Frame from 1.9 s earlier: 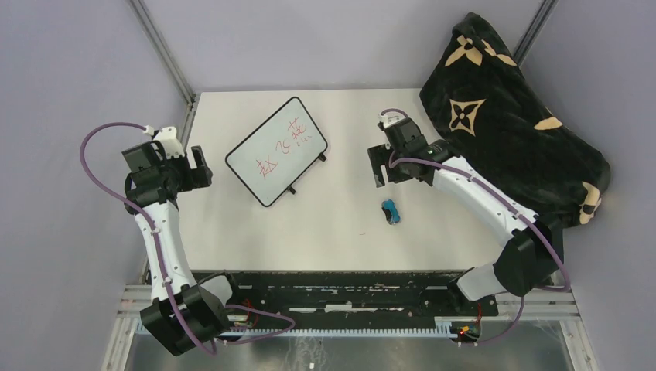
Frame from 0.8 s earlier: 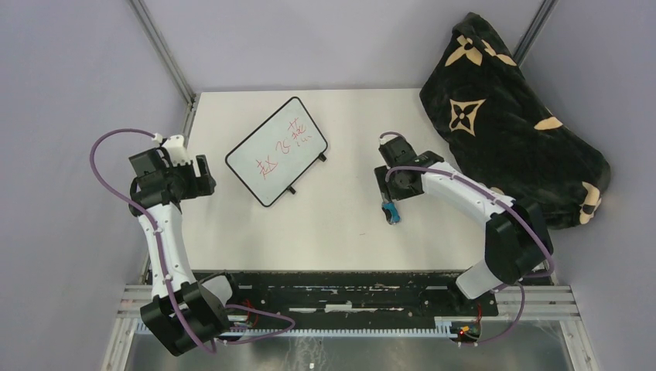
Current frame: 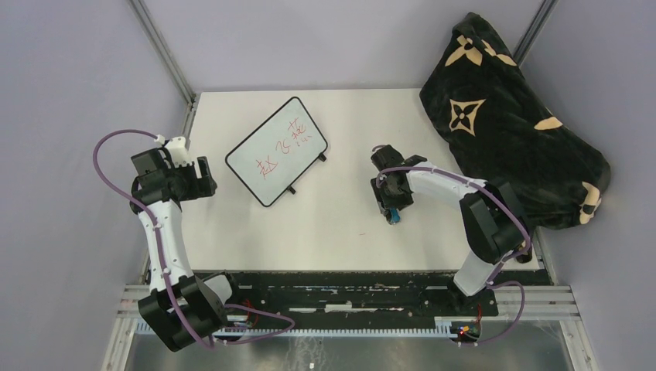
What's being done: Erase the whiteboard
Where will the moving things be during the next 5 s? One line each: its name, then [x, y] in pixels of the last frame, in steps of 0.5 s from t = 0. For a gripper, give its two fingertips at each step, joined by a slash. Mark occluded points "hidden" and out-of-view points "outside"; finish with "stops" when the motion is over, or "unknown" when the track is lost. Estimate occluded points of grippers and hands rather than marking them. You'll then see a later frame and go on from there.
blue eraser: [391, 212] [391, 212] [380, 197] [365, 176] [338, 154] [319, 130] [309, 119] [300, 121] [300, 119] [297, 120] [276, 132]
robot's left gripper: [190, 187]/[214, 184] [191, 189]/[215, 186] [201, 186]/[223, 185] [212, 175]/[231, 177] [219, 169]/[232, 170] [220, 155]/[230, 156] [229, 155]/[236, 156] [234, 156]/[235, 156] [236, 156]/[236, 156] stops
robot's right gripper: [384, 212]/[398, 208] [387, 212]/[393, 210] [385, 202]/[385, 202] [371, 177]/[371, 177] [342, 152]/[342, 152] [322, 133]/[322, 133] [312, 119]/[312, 119] [303, 121]/[303, 121] [305, 120]/[305, 120] [299, 119]/[299, 119] [281, 129]/[281, 129]

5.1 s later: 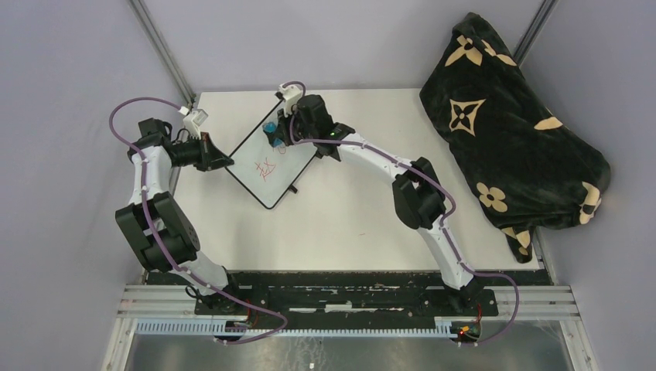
blue eraser: [273, 134] [281, 131] [307, 121] [296, 131] [280, 139] [299, 127] [305, 126] [291, 144] [288, 148] [309, 138] [301, 145]
robot's right gripper: [273, 134]/[273, 134] [285, 130]/[285, 130] [308, 121]/[308, 121] [295, 131]/[295, 131] [278, 141]/[278, 141] [302, 122]/[302, 122] [309, 124]/[309, 124] [285, 148]/[285, 148] [294, 142]/[294, 142] [317, 133]/[317, 133] [301, 146]/[301, 146]

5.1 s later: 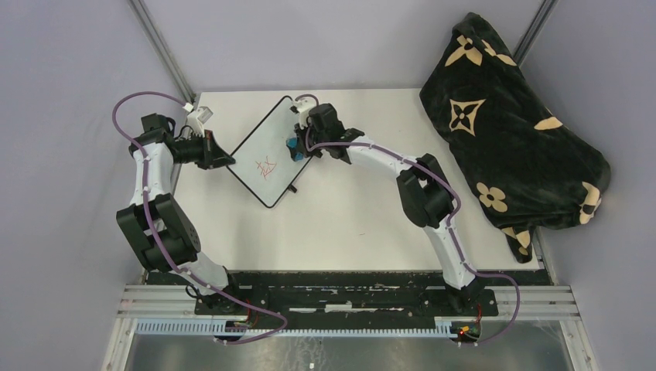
blue eraser: [295, 150] [259, 169] [245, 185] [258, 174] [257, 160] [266, 164] [266, 171] [270, 173] [282, 166] [282, 169] [270, 181]
robot's right gripper: [295, 150]/[295, 150] [259, 168]/[259, 168] [247, 182]/[247, 182] [263, 170]/[263, 170] [257, 157]/[257, 157] [283, 155]/[283, 155] [277, 163]/[277, 163] [265, 175]/[265, 175] [284, 163]/[284, 163] [289, 162]/[289, 162] [268, 183]/[268, 183]

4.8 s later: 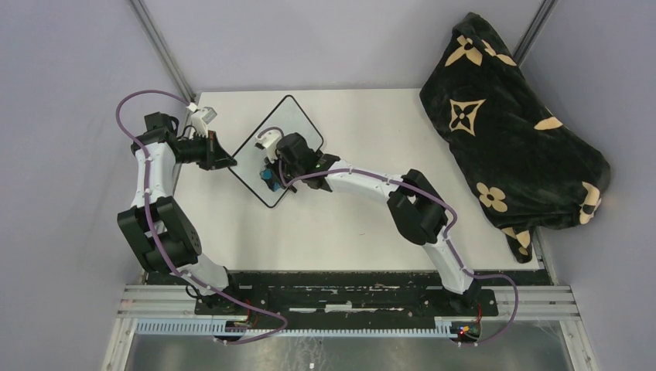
blue eraser: [271, 180] [268, 183] [285, 165] [287, 131] [289, 110] [315, 124] [385, 133] [399, 179] [398, 190] [393, 195] [392, 198]
robot's right gripper: [272, 179]/[272, 179] [269, 182]/[269, 182] [288, 162]/[288, 162] [293, 120]/[293, 120] [292, 109]/[292, 109] [316, 123]/[316, 123] [387, 131]/[387, 131] [405, 184]/[405, 184] [400, 189]/[400, 189] [394, 194]/[399, 192] [392, 196]/[400, 194]

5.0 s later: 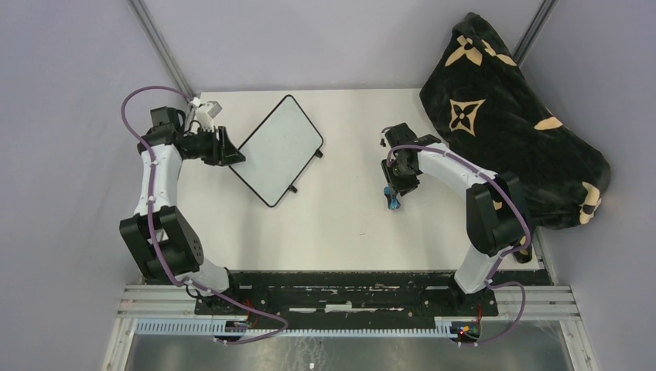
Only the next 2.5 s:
robot's left gripper: [237, 155]/[245, 157] [225, 145]/[245, 148] [191, 147]/[217, 143] [187, 160]/[213, 154] [186, 164]/[212, 158] [199, 183]/[224, 177]

